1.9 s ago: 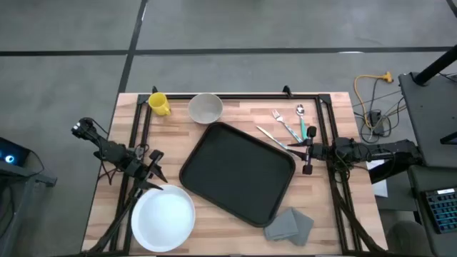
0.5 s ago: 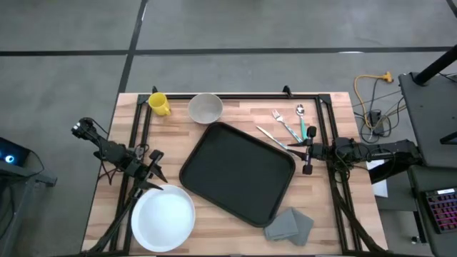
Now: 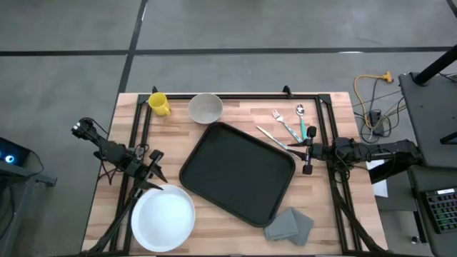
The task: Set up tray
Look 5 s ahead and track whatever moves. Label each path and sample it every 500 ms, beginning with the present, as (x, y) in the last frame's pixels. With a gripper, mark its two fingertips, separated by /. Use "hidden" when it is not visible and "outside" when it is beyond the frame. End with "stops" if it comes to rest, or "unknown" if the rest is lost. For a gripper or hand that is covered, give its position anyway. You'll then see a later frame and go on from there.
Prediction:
robot's left gripper: (166, 183)/(163, 189) (166, 183)/(163, 189) (166, 183)/(163, 189) (166, 183)/(163, 189) (166, 183)/(163, 189) (166, 183)/(163, 189) (166, 183)/(163, 189) (166, 183)/(163, 189) (165, 180)/(162, 186) (161, 167)/(159, 174) (162, 141)/(163, 147)

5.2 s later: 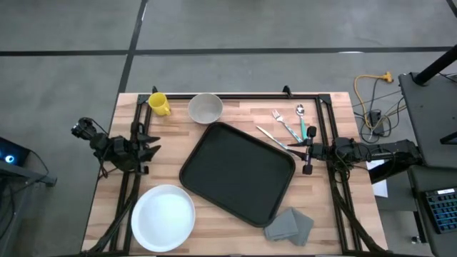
robot's left gripper: (160, 139)/(161, 145) (166, 130)/(168, 136) (175, 125)/(177, 130) (169, 121)/(172, 124) (161, 116)/(165, 117) (159, 113)/(164, 114) (162, 104)/(167, 105) (163, 101)/(167, 102) (161, 101)/(166, 102) (163, 104)/(168, 104) (164, 104)/(169, 104)

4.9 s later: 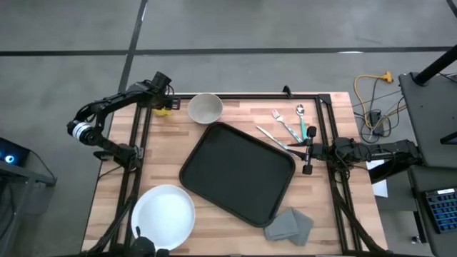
yellow mug: (159, 104) (160, 105) (159, 106) (160, 109) hidden hidden hidden (216, 132) stops
robot's left gripper: (164, 104)/(169, 105) (165, 104)/(169, 104) (166, 104)/(167, 104) (168, 106)/(168, 106) (179, 106)/(179, 106) (200, 117)/(200, 117) (220, 129)/(220, 129) (222, 134)/(222, 134) stops

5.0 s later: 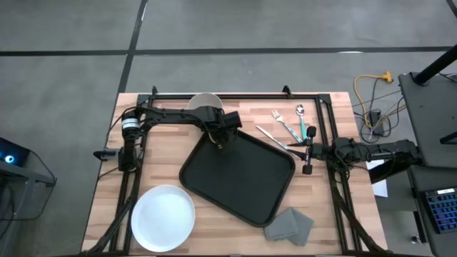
robot's left gripper: (223, 135)/(224, 138) (220, 134)/(222, 139) (217, 132)/(219, 137) (216, 144)/(217, 150) (206, 173)/(206, 180) (190, 188)/(189, 194) (187, 191)/(186, 197) (189, 194)/(188, 200) stops

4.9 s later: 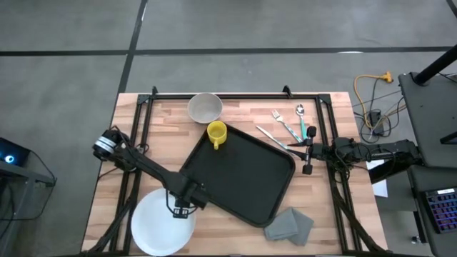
white plate: (164, 222) (164, 222) (165, 223) (174, 228) (182, 230) (192, 224) (207, 213) (215, 195) (216, 179) (216, 173) (215, 171)
robot's left gripper: (188, 196)/(186, 202) (191, 197)/(190, 204) (188, 197)/(187, 203) (186, 199)/(185, 202) (189, 202)/(189, 202) (199, 192)/(199, 192) (204, 184)/(204, 184) (205, 166)/(205, 166) (204, 151)/(204, 151) (202, 149)/(202, 149) (203, 146)/(203, 146)

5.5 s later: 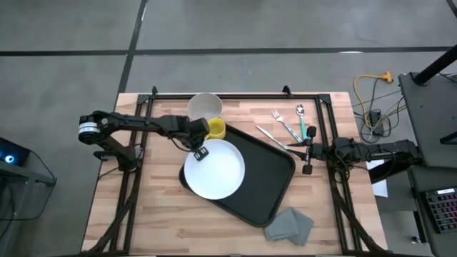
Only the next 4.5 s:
robot's left gripper: (201, 145)/(201, 145) (196, 149)/(196, 149) (195, 147)/(197, 150) (195, 146)/(197, 150) (198, 134)/(200, 138) (197, 126)/(197, 131) (197, 116)/(197, 121) stops

